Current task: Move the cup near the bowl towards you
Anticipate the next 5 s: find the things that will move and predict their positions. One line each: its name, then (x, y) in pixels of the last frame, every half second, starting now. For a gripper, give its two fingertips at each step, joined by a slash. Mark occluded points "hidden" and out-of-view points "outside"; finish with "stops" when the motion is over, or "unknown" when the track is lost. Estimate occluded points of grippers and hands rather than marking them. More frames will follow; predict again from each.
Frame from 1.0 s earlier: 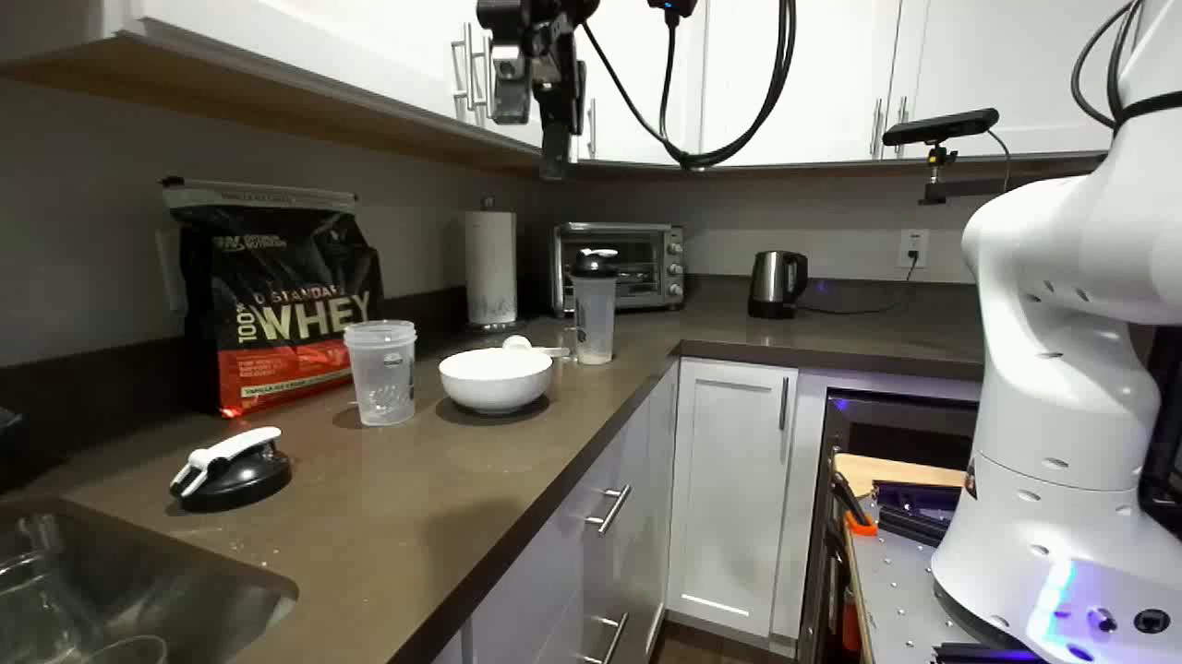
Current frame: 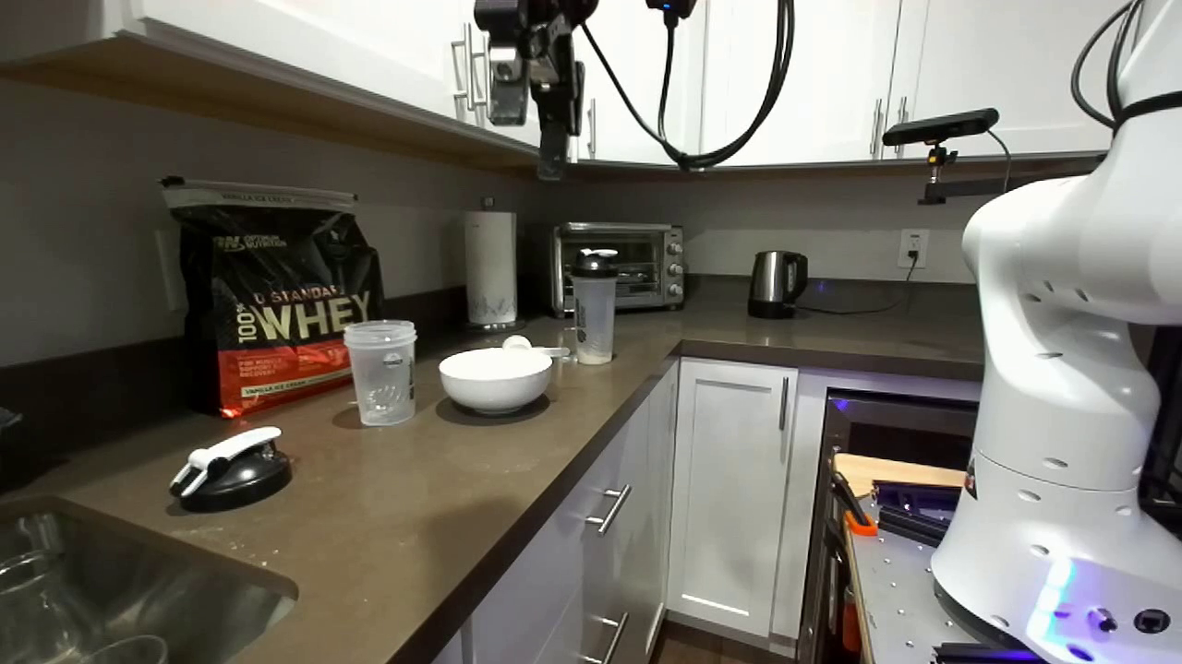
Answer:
gripper: (551, 177)/(509, 129) (500, 207)/(449, 181) (452, 223)/(401, 218) (441, 258)/(388, 263) (431, 264)/(377, 268) (429, 277)/(375, 285) (428, 288)/(375, 297) (422, 302)/(375, 313) (422, 325)/(394, 333) (417, 341)/(401, 346) (407, 339)/(402, 341)

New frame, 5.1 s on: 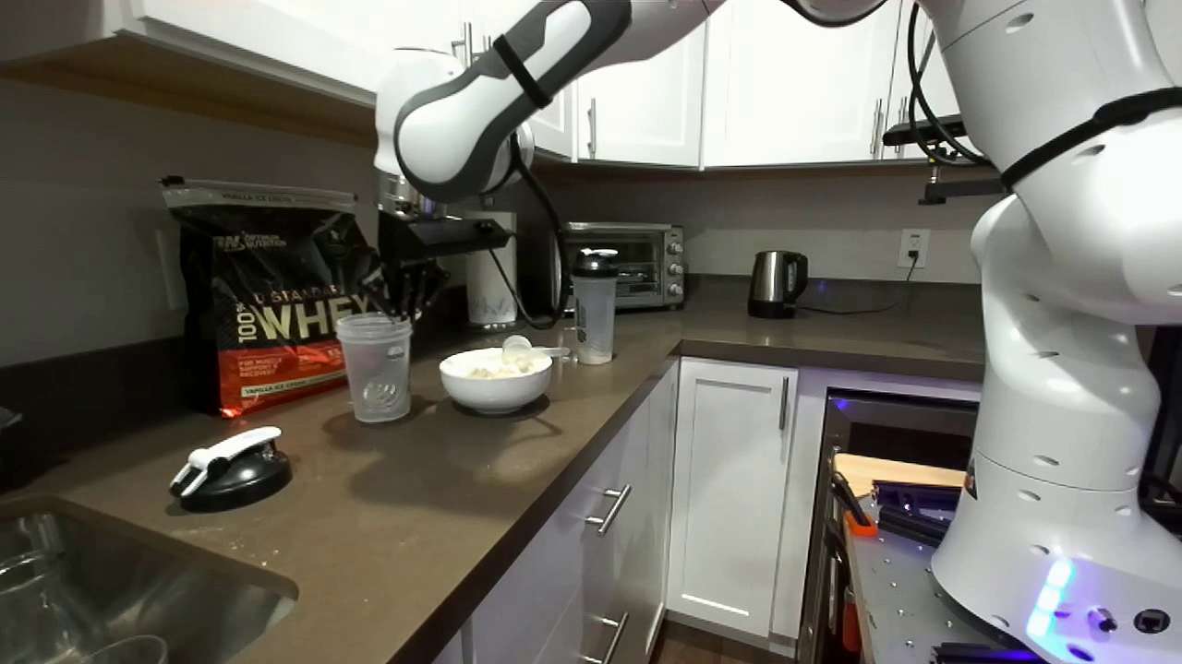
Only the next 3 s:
clear plastic shaker cup: (377, 367) (370, 345) (388, 339) (427, 366) (462, 400) (475, 418) (478, 422)
gripper: (406, 335)/(401, 337) (396, 310)/(390, 311) (420, 305)/(414, 306) (455, 326)/(450, 327) (485, 355)/(481, 358) (497, 369)/(491, 372) (507, 355)/(479, 369)

